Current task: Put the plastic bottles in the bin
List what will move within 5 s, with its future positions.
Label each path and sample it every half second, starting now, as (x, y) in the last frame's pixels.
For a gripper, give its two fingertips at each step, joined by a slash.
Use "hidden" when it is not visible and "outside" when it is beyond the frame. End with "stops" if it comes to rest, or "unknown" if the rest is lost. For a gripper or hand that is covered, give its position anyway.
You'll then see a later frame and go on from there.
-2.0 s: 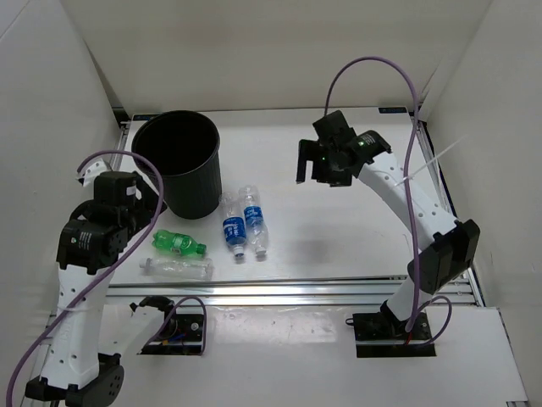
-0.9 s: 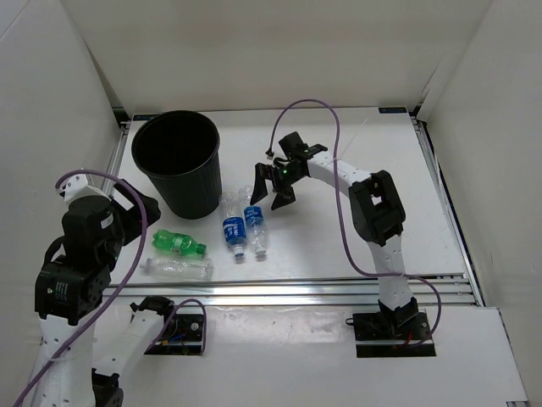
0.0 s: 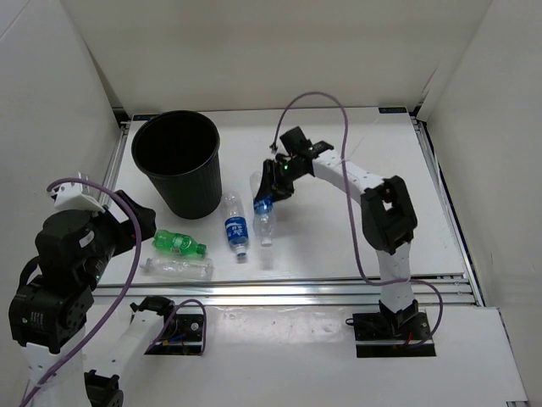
clear bottle with blue label: (263, 207) (211, 101) (186, 147) (174, 171) stops
clear bottle with blue label: (235, 225) (235, 225) (235, 225) (235, 225) (235, 225) (228, 224) (257, 225) (212, 119) (183, 130) (198, 154) (200, 158)
robot's left gripper: (118, 224)/(152, 209) (122, 220)/(157, 208) (126, 218)/(161, 207) (119, 233)/(153, 218) (129, 243)/(160, 225) (132, 244)/(162, 226) (130, 246)/(157, 225) (152, 267)/(163, 240) (163, 261)/(175, 232) (173, 280)/(180, 248) (179, 281)/(186, 251)
robot's right gripper: (256, 201)/(265, 203) (205, 92)/(215, 91) (191, 94)/(218, 85) (269, 168)/(288, 166) (243, 221)/(262, 224) (220, 226)/(236, 229) (256, 241)/(269, 243) (204, 117)/(219, 113) (181, 136)/(205, 123) (246, 93)/(276, 74) (248, 147)/(272, 132)

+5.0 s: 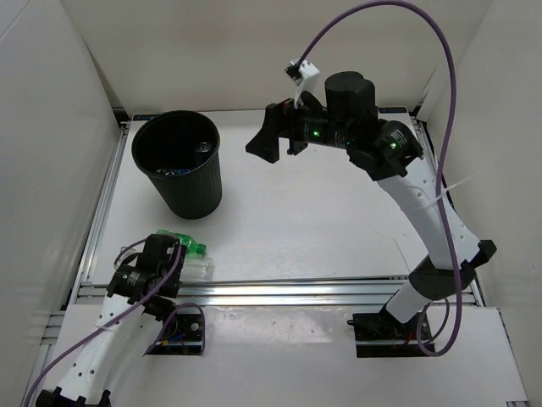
clear unlabelled bottle: (178, 268) (174, 271) (157, 232) (152, 135) (177, 153) stops
green bottle: (178, 243) (178, 243) (178, 243) (178, 243) (178, 243) (178, 243) (175, 242) (171, 242) (145, 216) (143, 147) (164, 159)
robot's left gripper: (179, 281)/(186, 251) (185, 286)/(189, 264) (157, 248)/(157, 228) (150, 137)/(166, 119) (122, 165)/(144, 138) (181, 240)/(193, 215) (177, 245)/(186, 218) (178, 254)/(185, 231) (158, 232)/(162, 210) (131, 137)/(143, 115) (110, 193)/(130, 163)
robot's right gripper: (248, 147)/(272, 132) (284, 139)/(309, 123) (297, 142)/(326, 126) (310, 136)/(340, 120) (330, 161)/(359, 146) (315, 174)/(343, 161) (317, 197)/(345, 184) (318, 196)/(346, 184) (319, 193)/(348, 182) (303, 180)/(331, 177) (315, 191)/(338, 197)

